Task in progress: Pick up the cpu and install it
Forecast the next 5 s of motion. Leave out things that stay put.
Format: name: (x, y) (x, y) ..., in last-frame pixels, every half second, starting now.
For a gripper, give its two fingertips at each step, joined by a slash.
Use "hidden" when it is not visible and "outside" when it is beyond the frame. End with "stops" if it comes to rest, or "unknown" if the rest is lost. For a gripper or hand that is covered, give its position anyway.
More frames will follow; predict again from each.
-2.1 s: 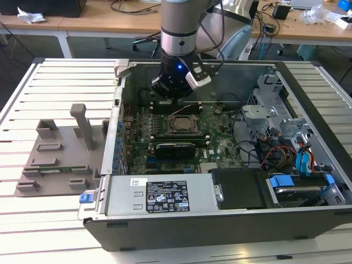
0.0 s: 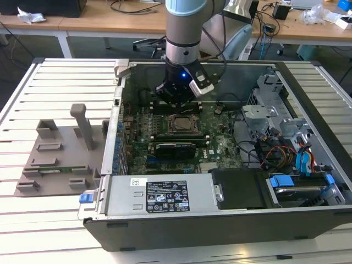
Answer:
gripper: (177, 113)/(177, 113) (181, 113)/(181, 114) (183, 115)/(183, 115) (185, 116)/(185, 116) (187, 116)/(187, 116) (188, 120)/(188, 120) (189, 119)/(188, 119) (189, 114)/(189, 114) (190, 111)/(189, 112) stops

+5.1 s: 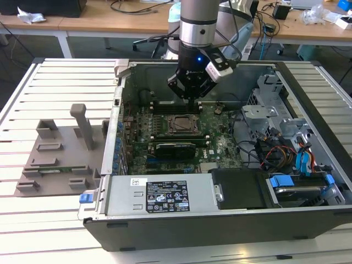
gripper: (190, 110)/(190, 110) (190, 110)/(190, 110) (190, 112)/(190, 112) (189, 113)/(189, 113) (189, 115)/(189, 115) (190, 117)/(189, 117) (190, 119)/(190, 119) (190, 121)/(190, 121) (189, 125)/(189, 125) (187, 127)/(186, 127) (184, 130)/(184, 130)

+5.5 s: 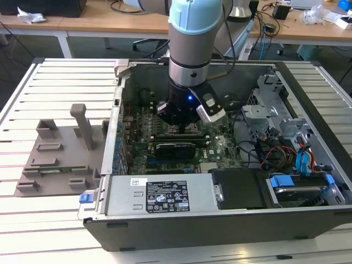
gripper: (180, 132)/(180, 132) (176, 135)/(175, 135) (169, 136)/(169, 136) (169, 135)/(168, 135) (167, 134)/(167, 134) (166, 134)/(166, 134) (168, 131)/(168, 131) (176, 129)/(176, 129) (184, 127)/(184, 127) (185, 122)/(185, 122) (186, 120)/(185, 120)

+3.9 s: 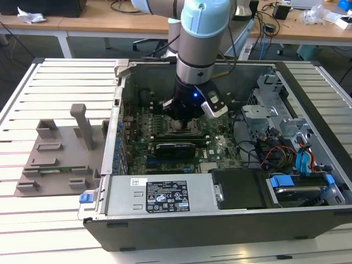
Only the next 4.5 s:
gripper: (183, 127)/(183, 127) (185, 123)/(185, 123) (186, 120)/(185, 120) (186, 118)/(186, 118) (186, 116)/(186, 116) (187, 113)/(186, 113) (187, 111)/(187, 111) (187, 108)/(187, 108) (188, 106)/(188, 106) (188, 104)/(188, 104)

